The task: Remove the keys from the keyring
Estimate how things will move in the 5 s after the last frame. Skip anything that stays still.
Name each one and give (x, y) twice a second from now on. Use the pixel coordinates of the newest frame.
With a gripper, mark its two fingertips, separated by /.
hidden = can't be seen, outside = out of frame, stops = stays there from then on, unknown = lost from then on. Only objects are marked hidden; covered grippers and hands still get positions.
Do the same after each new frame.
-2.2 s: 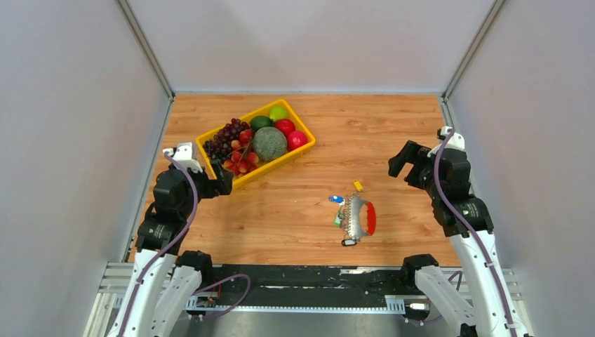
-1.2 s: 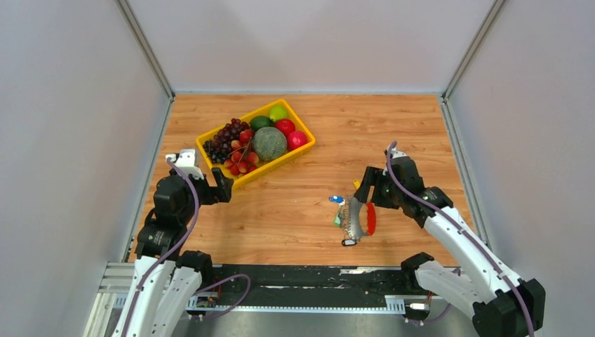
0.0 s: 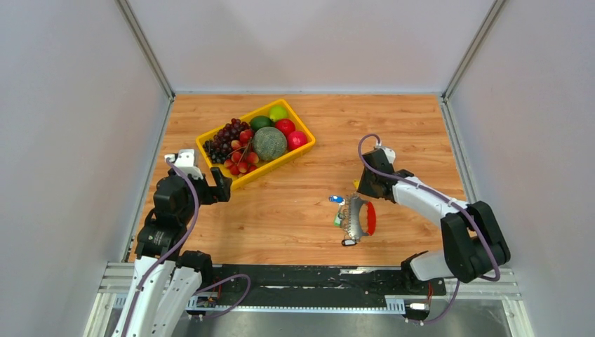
red-handled metal keyring with tagged keys: (356, 217) (353, 217) (335, 216) (315, 213) (307, 211) (303, 209) (307, 211) (307, 214) (306, 212) (307, 209) (302, 211)
robot's left gripper: (204, 179)/(230, 179) (205, 180)/(231, 180) (225, 183)/(248, 183) (267, 187)/(284, 196) (283, 190)/(292, 201) (286, 198)/(292, 212) (296, 205)/(302, 221) (299, 200)/(307, 217) (303, 198)/(309, 212) (299, 202)/(299, 202) (294, 202)/(294, 202)
robot's right gripper: (361, 189)/(366, 190) (355, 191)/(355, 192) (327, 188)/(327, 188) (308, 199)/(308, 199) stops

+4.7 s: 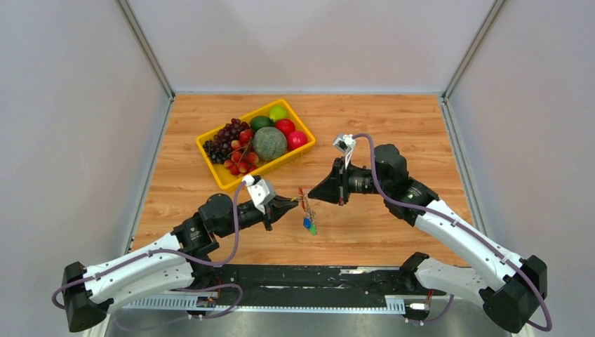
red-handled metal keyring with tagged keys: (307, 209) (297, 213) (297, 214) (288, 206) (300, 227) (293, 220) (284, 210) (291, 216) (284, 207) (287, 211) (293, 224)
robot's left gripper: (296, 201)/(296, 201) (291, 202)/(291, 202) (289, 198)/(289, 198) (285, 196)/(285, 196) (289, 206)/(289, 206) (291, 206)/(291, 206) (282, 198)/(282, 198) (284, 202)/(284, 202) (286, 203)/(286, 203) stops
robot's right gripper: (309, 193)/(309, 193) (308, 204)/(313, 194) (312, 204)/(320, 193) (314, 202)/(320, 190) (304, 211)/(307, 197) (291, 217)/(292, 208) (300, 221)/(300, 221) (299, 219)/(300, 208) (292, 217)/(294, 207) stops

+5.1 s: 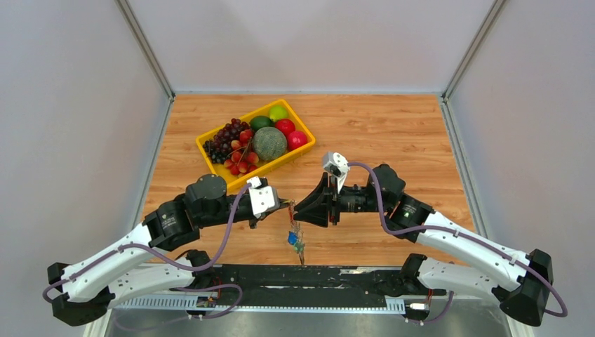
red-handled metal keyring with tagged keys: (295, 229) (290, 210) (285, 213) (293, 212) (296, 203) (302, 202) (302, 200) (299, 201) (302, 206) (302, 209) (305, 211)
robot's left gripper: (289, 204)/(289, 204) (290, 203)/(290, 203) (291, 202)/(291, 202) (297, 192)/(297, 192) (297, 186)/(297, 186) (296, 188)/(296, 188) (298, 187)/(298, 187) (299, 190)/(299, 190) (302, 195)/(302, 195) stops
robot's right gripper: (293, 215)/(294, 208) (291, 216)/(292, 207) (290, 214)/(292, 203) (294, 200)/(297, 194) (303, 189)/(303, 188) (315, 188)/(315, 188) (324, 184)/(324, 184) (321, 197)/(328, 189) (311, 201)/(316, 192) (311, 198)/(314, 194) (310, 196)/(310, 196)

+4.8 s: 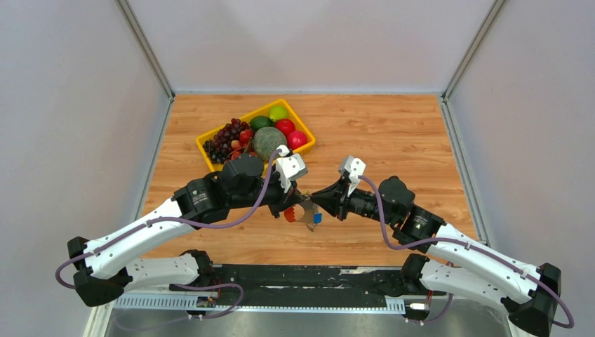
red-handled metal keyring with tagged keys: (303, 213) (309, 208) (323, 206) (339, 209) (332, 206) (301, 204) (299, 211) (305, 222) (281, 226) hidden hidden
robot's left gripper: (304, 199)/(304, 199) (305, 197)/(305, 197) (312, 201)/(312, 201) (327, 208)/(327, 208) (323, 197)/(323, 197) (305, 194)/(305, 194) (307, 201)/(307, 201) (297, 209)/(297, 209) (285, 216)/(285, 216) (274, 191)/(274, 191) (277, 181)/(277, 181)
robot's right gripper: (310, 197)/(311, 195) (316, 192)/(316, 191) (333, 184)/(333, 184) (332, 189)/(332, 189) (349, 181)/(349, 181) (339, 188)/(343, 185) (326, 203)/(332, 192) (318, 206)/(323, 194) (311, 213)/(315, 200) (311, 214)/(316, 200) (304, 207)/(308, 193)

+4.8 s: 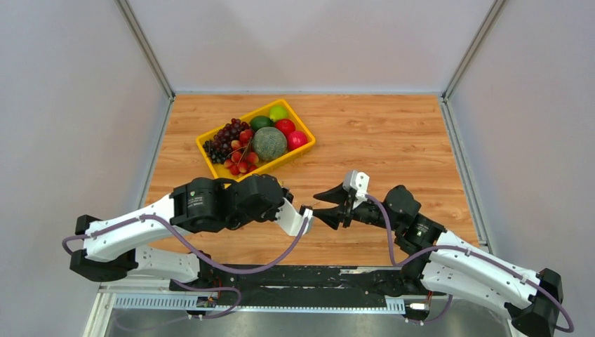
red-handled metal keyring with tagged keys: hidden (289, 208) (297, 219) (300, 219) (297, 215) (296, 212) (298, 212) (296, 211) (296, 211) (303, 211) (303, 211)
robot's left gripper: (275, 181)/(275, 181) (281, 188)/(281, 188) (287, 193)/(287, 193) (287, 193)/(287, 193) (288, 194)/(288, 194) (288, 194)/(288, 194) (288, 194)/(288, 194) (289, 193)/(289, 193) (290, 194)/(290, 194) (288, 198)/(288, 198) (287, 200)/(287, 200)
robot's right gripper: (309, 210)/(313, 196) (297, 206)/(300, 191) (291, 200)/(293, 193) (292, 204)/(293, 197) (293, 206)/(294, 197) (294, 205)/(294, 203) (294, 204)/(294, 204) (296, 206)/(296, 202) (296, 205)/(296, 204) (301, 203)/(301, 203) (305, 201)/(305, 201)

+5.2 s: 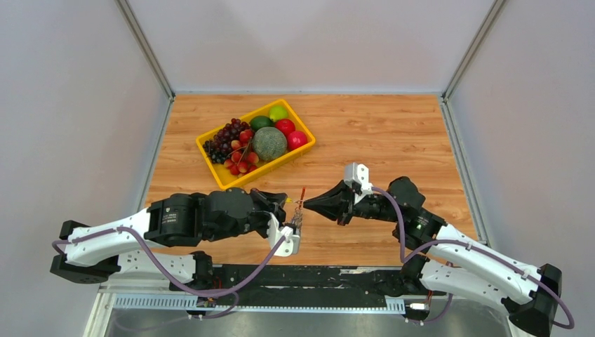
red-handled metal keyring with tagged keys: (298, 211) (296, 211) (299, 215) (294, 211) (296, 212) (302, 209) (300, 220) (309, 220) (305, 219) (300, 228) (311, 232)
robot's left gripper: (286, 198)/(286, 198) (286, 198)/(286, 198) (288, 199)/(288, 199) (289, 200)/(289, 200) (293, 197)/(293, 197) (299, 193)/(299, 193) (298, 198)/(298, 198) (299, 204)/(299, 204) (304, 207)/(304, 207) (306, 214)/(306, 214) (307, 218)/(307, 218)
robot's right gripper: (304, 203)/(304, 203) (299, 206)/(299, 206) (295, 207)/(295, 207) (294, 207)/(294, 207) (296, 209)/(296, 209) (301, 211)/(302, 208) (317, 213)/(323, 196) (314, 211)/(318, 199) (311, 214)/(316, 198) (310, 217)/(314, 201) (309, 223)/(310, 210)

